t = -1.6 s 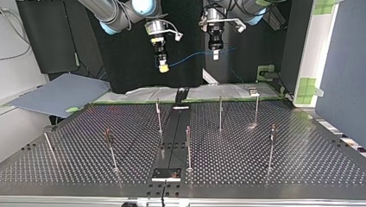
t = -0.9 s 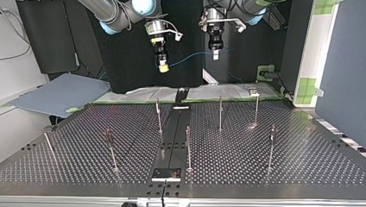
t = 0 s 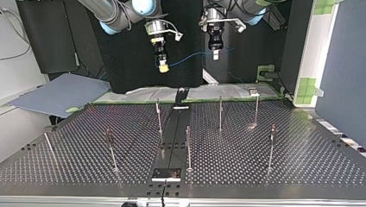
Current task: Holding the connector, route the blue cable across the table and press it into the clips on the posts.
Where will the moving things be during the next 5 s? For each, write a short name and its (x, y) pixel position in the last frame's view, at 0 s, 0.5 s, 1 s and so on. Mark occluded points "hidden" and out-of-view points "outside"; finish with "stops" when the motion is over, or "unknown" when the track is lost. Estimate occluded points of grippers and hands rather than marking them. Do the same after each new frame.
robot's left gripper: (216, 59) (216, 59) (216, 59) (216, 59) (216, 59) (216, 59) (216, 59) (216, 60) (218, 52) (220, 48) (219, 53)
robot's right gripper: (165, 68) (165, 68) (165, 68) (165, 68) (165, 68) (165, 68) (165, 68) (165, 69) (164, 69) (163, 60) (170, 64)

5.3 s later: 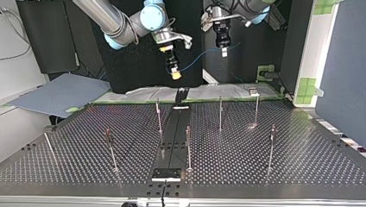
blue cable with connector: (213, 50) (215, 59) (221, 66) (227, 70) (237, 77) (246, 87) (251, 99) (255, 108) (259, 116) (261, 122) (263, 128)
robot's left gripper: (224, 56) (226, 70) (242, 78) (253, 83) (265, 89) (278, 100) (281, 113) (293, 121) (295, 129) (297, 134) (298, 142)
robot's right gripper: (176, 73) (178, 80) (179, 86) (188, 90) (195, 96) (204, 100) (207, 109) (211, 119) (216, 128) (221, 139) (220, 149)

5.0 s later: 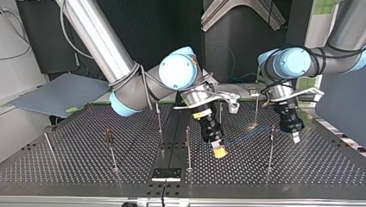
blue cable with connector: (263, 128) (263, 129) (262, 130) (260, 129) (258, 127) (256, 128) (254, 128) (253, 129) (252, 130) (250, 130) (249, 131)
robot's left gripper: (298, 142) (296, 145) (300, 144) (302, 138) (297, 132) (287, 120) (279, 114) (269, 118) (264, 125) (259, 130) (260, 137)
robot's right gripper: (220, 149) (213, 149) (210, 151) (217, 144) (218, 137) (216, 139) (214, 139) (212, 139) (211, 139) stops

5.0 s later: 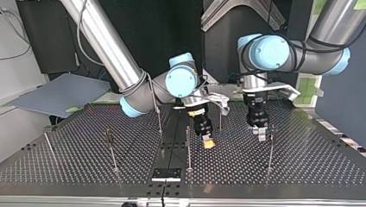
blue cable with connector: (249, 131) (249, 130) (249, 126) (249, 115) (248, 103) (247, 100) (246, 101) (245, 105) (244, 108) (243, 111) (242, 111)
robot's left gripper: (260, 137) (260, 138) (259, 133) (253, 121) (244, 104) (238, 101) (235, 102) (235, 105) (237, 113) (238, 116) (239, 124)
robot's right gripper: (209, 140) (209, 139) (208, 137) (205, 127) (202, 114) (199, 102) (199, 102) (194, 105) (193, 110) (187, 115) (185, 117)

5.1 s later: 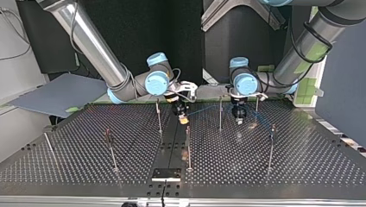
blue cable with connector: (242, 112) (242, 111) (242, 104) (241, 102) (241, 101) (241, 98) (240, 97) stops
robot's left gripper: (240, 123) (242, 116) (237, 101) (233, 103) (237, 106) (236, 94) (235, 88) (229, 76) (216, 77) (195, 78) (196, 94)
robot's right gripper: (185, 117) (185, 117) (184, 117) (184, 116) (184, 116) (183, 116) (184, 116) (184, 116) (182, 113) (179, 114) (178, 111)

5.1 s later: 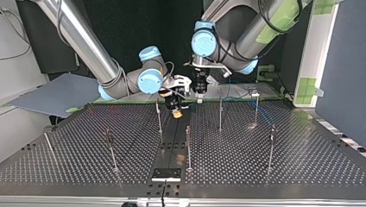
blue cable with connector: (238, 98) (237, 99) (237, 100) (237, 100) (237, 101) (236, 102) (232, 103) (229, 104) (228, 108) (228, 114) (228, 119)
robot's left gripper: (198, 99) (200, 102) (202, 107) (203, 109) (205, 109) (203, 111) (205, 115) (207, 119) (208, 126) (210, 135) (213, 143)
robot's right gripper: (178, 111) (175, 113) (176, 113) (176, 113) (175, 114) (175, 116) (170, 125) (161, 131) (152, 133) (154, 132) (150, 135)

